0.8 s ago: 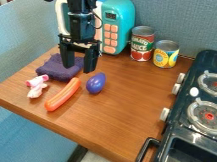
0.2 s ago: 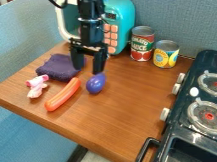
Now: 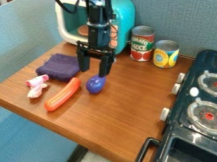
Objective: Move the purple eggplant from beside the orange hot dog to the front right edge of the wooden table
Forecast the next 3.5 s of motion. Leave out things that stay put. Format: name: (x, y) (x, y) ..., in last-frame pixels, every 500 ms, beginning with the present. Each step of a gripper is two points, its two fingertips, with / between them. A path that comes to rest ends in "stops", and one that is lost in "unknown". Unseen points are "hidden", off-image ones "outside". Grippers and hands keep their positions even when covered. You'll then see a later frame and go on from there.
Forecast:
purple eggplant: (96, 83) (98, 84) (98, 84) (98, 83) (106, 104) (113, 125) (114, 125) (116, 125)
black robot gripper: (85, 71)/(103, 76) (88, 79)/(106, 86) (88, 84)/(105, 90) (89, 84)/(105, 91) (96, 103)/(112, 113) (103, 122)/(119, 134) (101, 115)/(118, 127) (98, 108)/(118, 120)

